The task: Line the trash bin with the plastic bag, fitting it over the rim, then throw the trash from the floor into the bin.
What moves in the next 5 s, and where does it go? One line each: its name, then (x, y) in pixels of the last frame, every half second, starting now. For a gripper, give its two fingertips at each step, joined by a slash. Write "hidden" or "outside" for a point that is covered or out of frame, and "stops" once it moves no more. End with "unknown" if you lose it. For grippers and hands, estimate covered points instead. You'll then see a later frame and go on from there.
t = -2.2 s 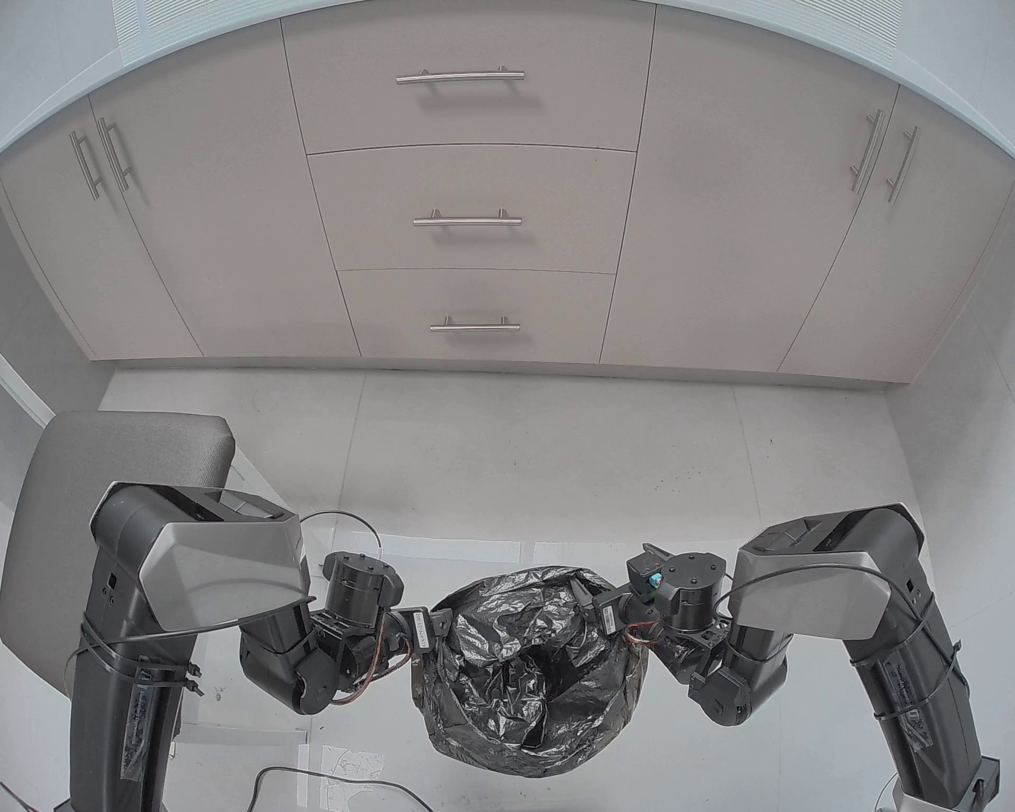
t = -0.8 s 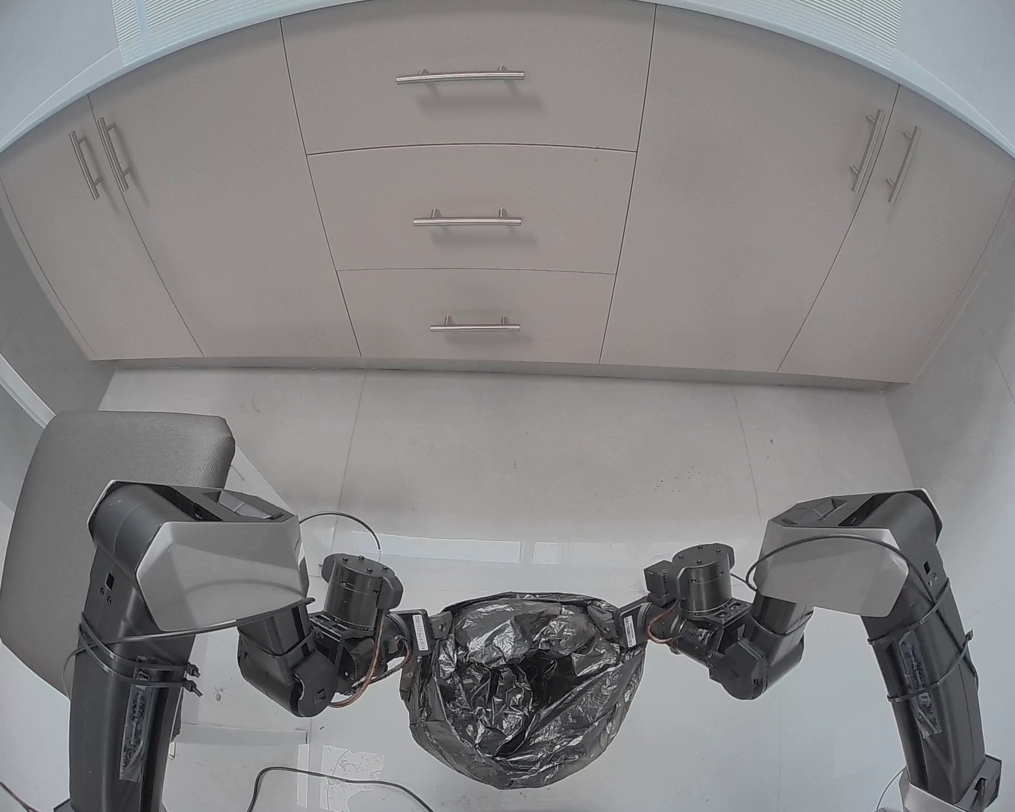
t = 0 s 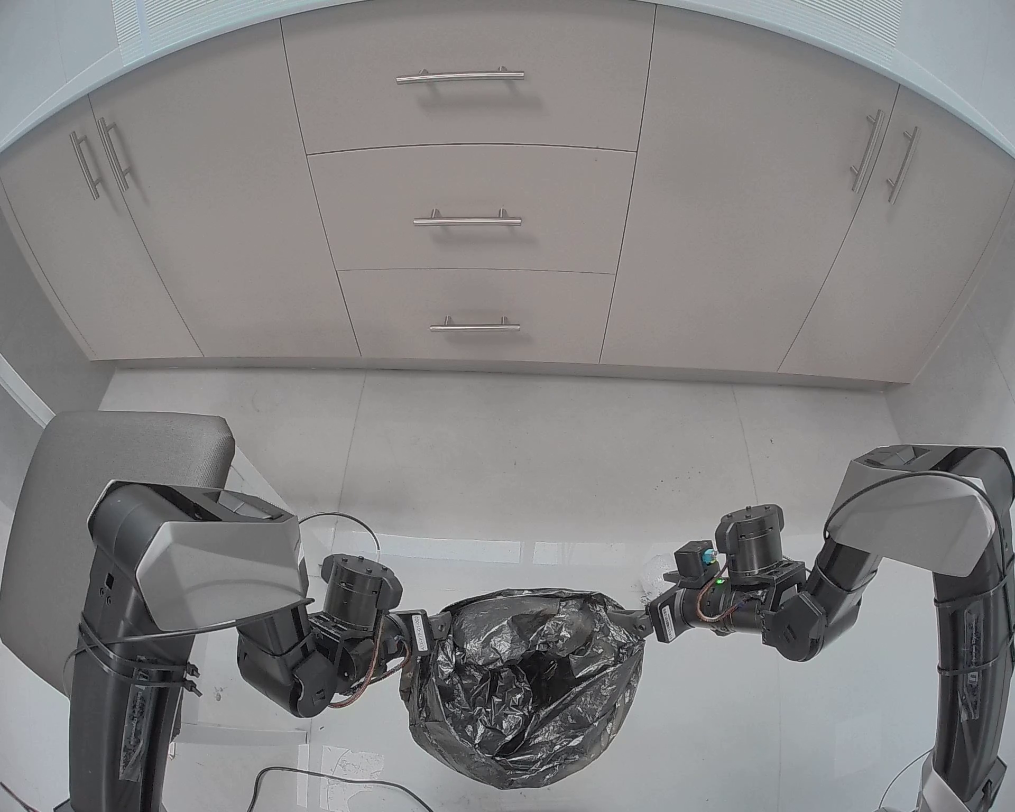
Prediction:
robot's left gripper: (378, 620)/(447, 614) (378, 621)/(446, 615) (377, 622)/(446, 617) (377, 622)/(445, 617) (385, 602)/(455, 603) (408, 590)/(482, 624) (429, 589)/(494, 641) (431, 545)/(506, 596) (437, 539)/(508, 595) (459, 560)/(511, 631) (463, 579)/(505, 648)
robot's right gripper: (615, 613)/(668, 578) (619, 614)/(672, 582) (619, 621)/(672, 591) (591, 619)/(647, 583) (552, 647)/(612, 602) (590, 590)/(652, 554) (611, 552)/(674, 520) (616, 545)/(679, 513) stops

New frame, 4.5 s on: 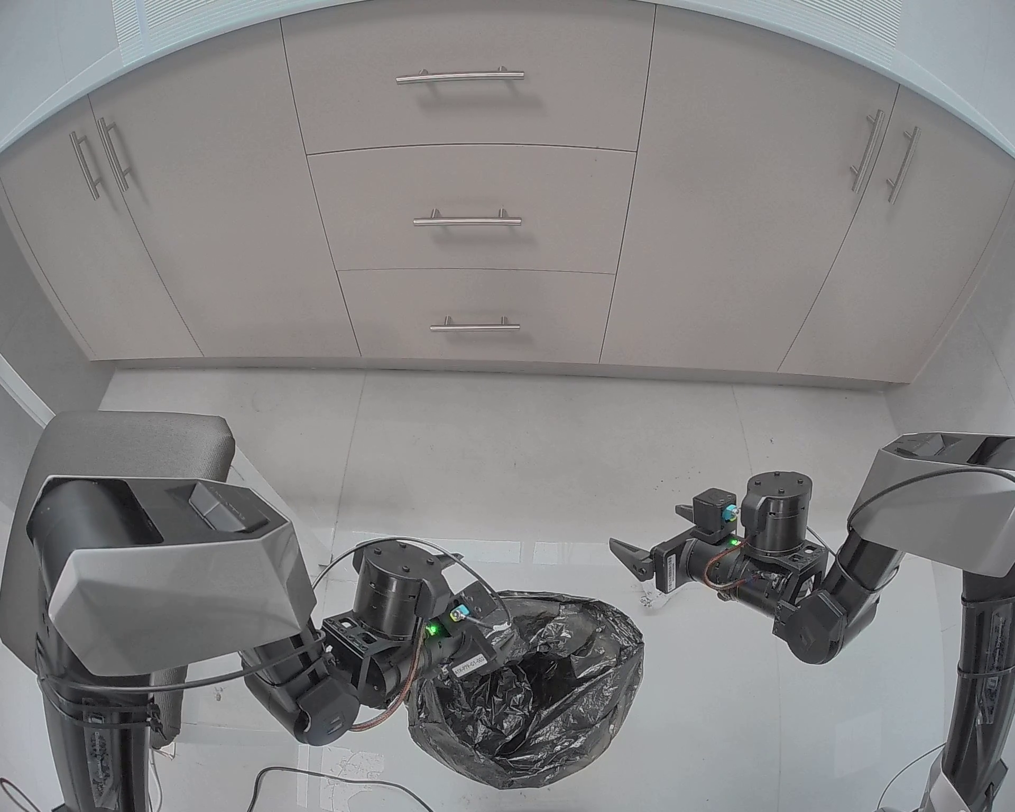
robot's left gripper: (459, 560)/(511, 631) (463, 579)/(505, 648) (461, 584)/(502, 650) (454, 548)/(499, 610) (454, 528)/(502, 588) (451, 527)/(500, 587) (455, 565)/(507, 626) (446, 559)/(500, 617) (426, 549)/(487, 610) (391, 556)/(468, 614) (239, 492)/(327, 514)
robot's right gripper: (616, 542)/(679, 511) (617, 541)/(680, 511) (616, 541)/(679, 510) (617, 540)/(680, 510) (618, 542)/(680, 511) (617, 544)/(680, 513) (592, 597)/(651, 561) (571, 648)/(628, 609) (571, 663)/(628, 633) (560, 648)/(620, 624) (553, 638)/(614, 611)

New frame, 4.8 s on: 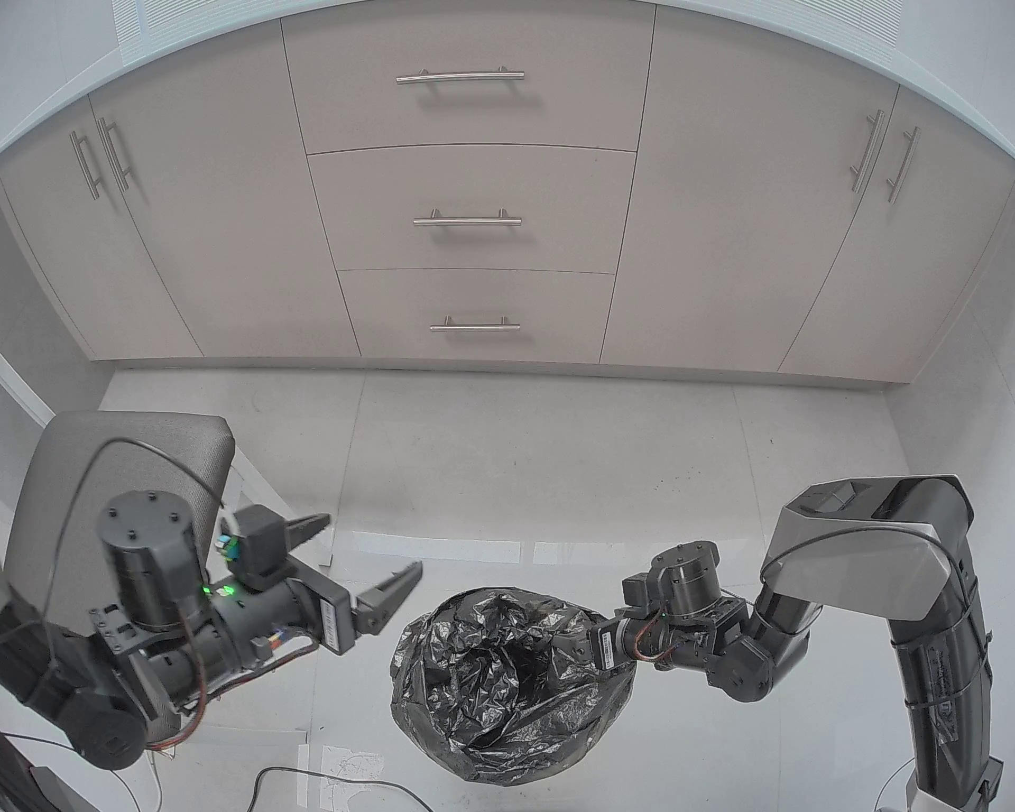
black plastic bag: (512, 685) (512, 685) (512, 685) (512, 685) (512, 685) (508, 685) (497, 684) (466, 685) (447, 703) (446, 723) (446, 731)
round trash bin: (511, 687) (511, 687) (511, 687) (511, 687) (511, 687) (506, 686) (496, 686) (465, 686) (447, 705) (446, 725) (446, 733)
crumpled white paper: hidden hidden (660, 582) (660, 582) (660, 582) (657, 583) (649, 585) (625, 589) (612, 607) (614, 622) (615, 626)
robot's left gripper: (324, 520)/(414, 565) (144, 515)/(225, 525) (85, 616)/(153, 628) (76, 669)/(138, 684) (47, 671)/(110, 696) (30, 669)/(100, 702) (34, 677)/(104, 709) stops
robot's right gripper: (558, 637)/(618, 613) (581, 579)/(645, 556) (639, 407)/(704, 406) (655, 346)/(720, 353) (676, 599)/(730, 579) (672, 628)/(724, 606) (664, 616)/(717, 595) (643, 614)/(697, 592) (621, 608)/(677, 585) (616, 630)/(674, 611) (586, 655)/(643, 638)

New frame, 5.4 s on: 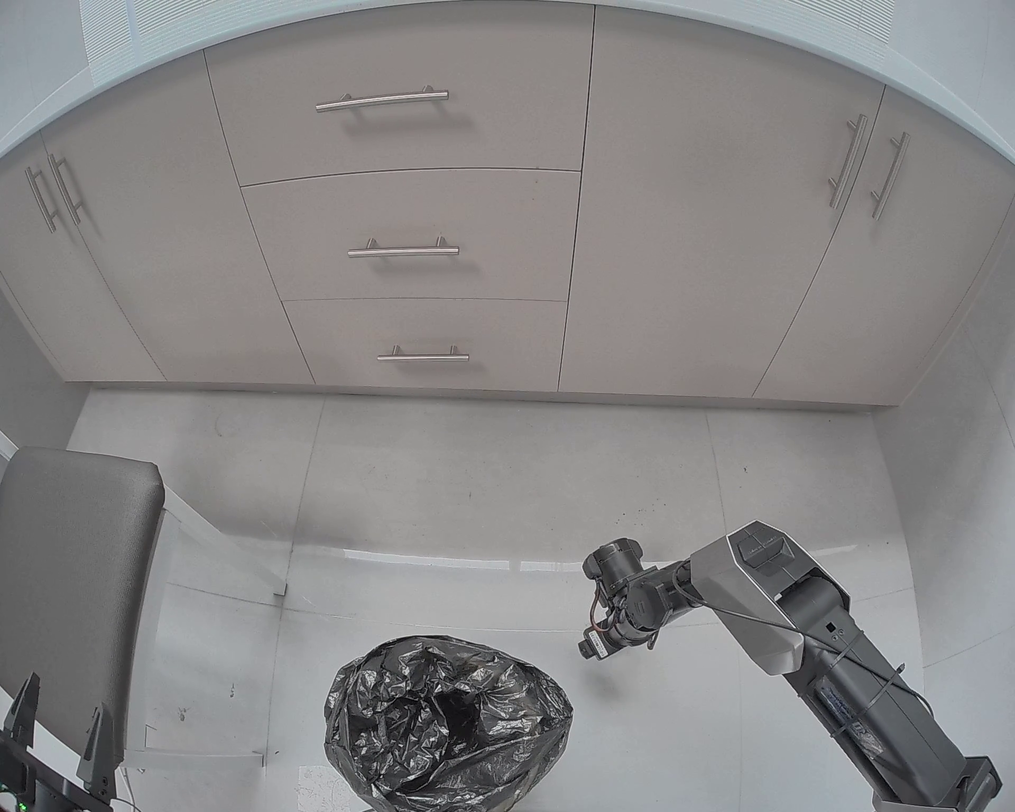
black plastic bag: (446, 731) (446, 731) (446, 731) (446, 731) (446, 748) stops
round trash bin: (446, 733) (446, 733) (446, 733) (446, 733) (446, 750) stops
robot's right gripper: (588, 650)/(640, 622) (588, 638)/(637, 605) (588, 624)/(637, 591) (589, 622)/(637, 590) (589, 625)/(638, 592) (592, 632)/(639, 599) stops

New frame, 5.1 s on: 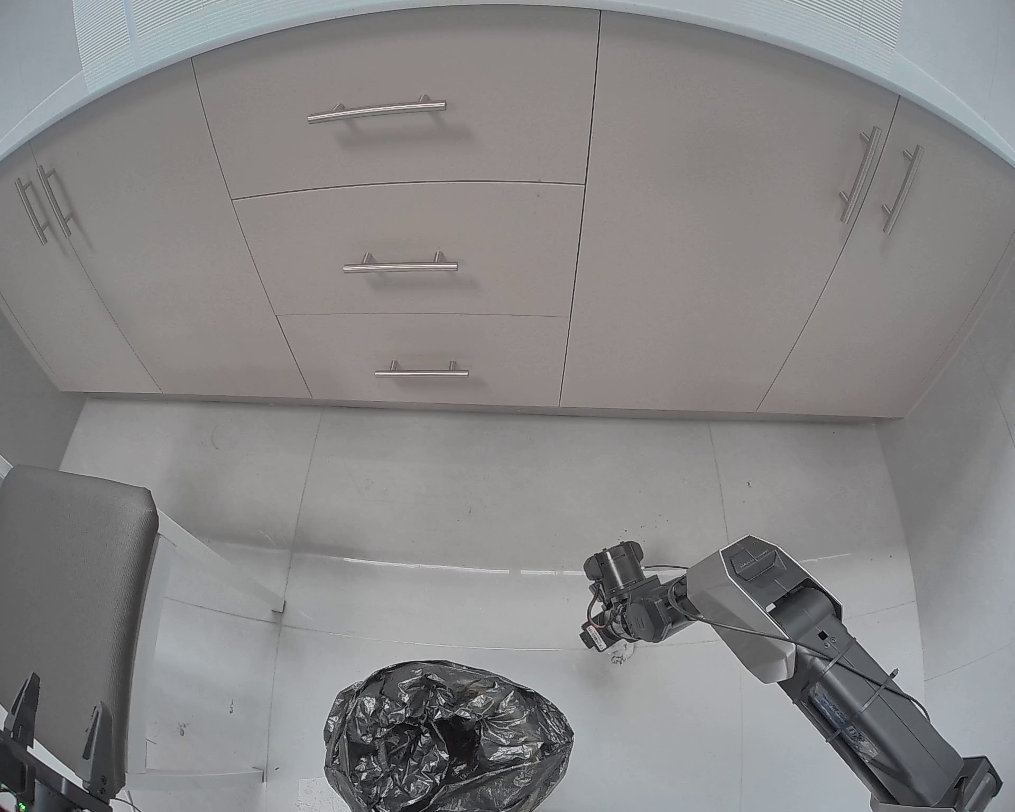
black plastic bag: (446, 752) (446, 752) (446, 752) (446, 752) (446, 752) (446, 752) (446, 752) (446, 741) (447, 727) (450, 713) (467, 699)
round trash bin: (446, 753) (446, 753) (446, 753) (446, 753) (446, 753) (446, 753) (446, 753) (446, 742) (447, 728) (450, 714) (467, 701)
crumpled white paper: (620, 644) (636, 647) (637, 646) (638, 645) hidden hidden (638, 642) (593, 590) (537, 524) (490, 482) (479, 536)
robot's right gripper: (590, 633)/(633, 603) (611, 618)/(613, 617) (613, 621)/(635, 607) (610, 654)/(657, 620) (607, 657)/(655, 627) (624, 646)/(635, 640) (641, 647)/(653, 638) (649, 543)/(664, 533) (589, 478)/(607, 463) (502, 507)/(520, 485) (472, 590)/(487, 571)

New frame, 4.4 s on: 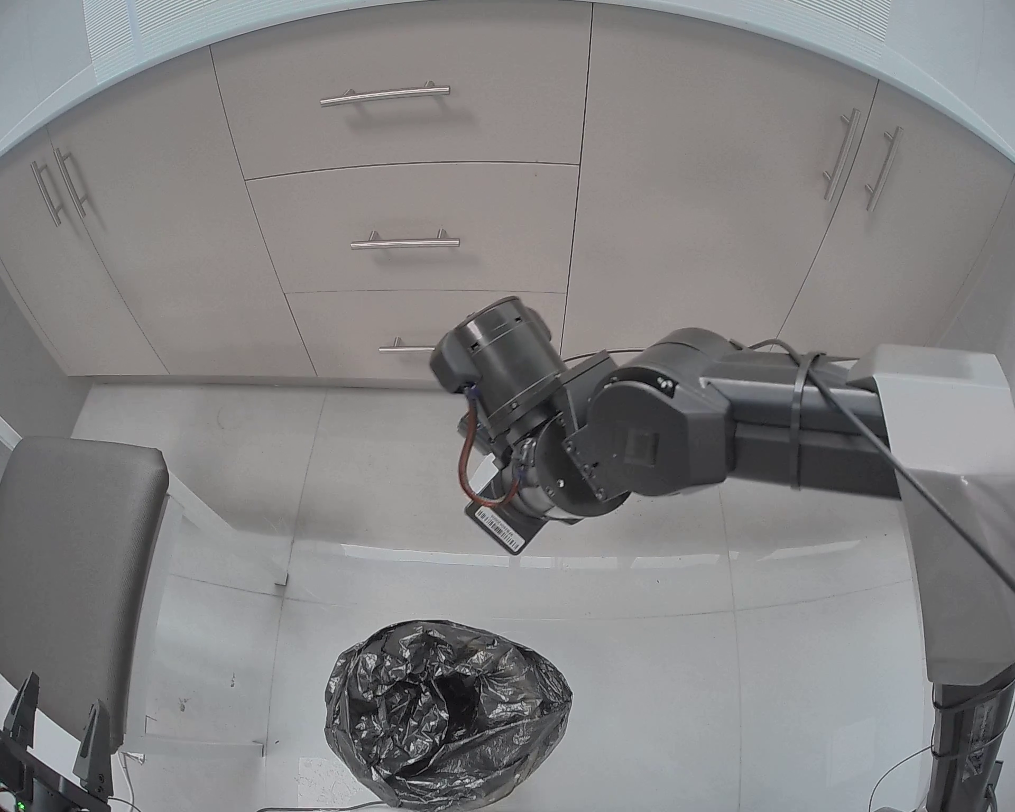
black plastic bag: (447, 715) (464, 702) (480, 688) (501, 679) stops
round trash bin: (447, 717) (464, 703) (480, 690) (501, 680) stops
crumpled white paper: (492, 471) (481, 525) (470, 580) (466, 622) (486, 625) (497, 650) (514, 676) (515, 680) (515, 680) (515, 680) hidden
robot's right gripper: (511, 495)/(529, 474) (479, 569)/(495, 549) (464, 641)/(477, 623) (461, 645)/(474, 626) (491, 644)/(504, 627) (488, 671)/(519, 627) (476, 676)/(522, 613) (471, 668)/(519, 604) (487, 657)/(496, 644) (493, 657)/(495, 654) (500, 672)/(502, 670)

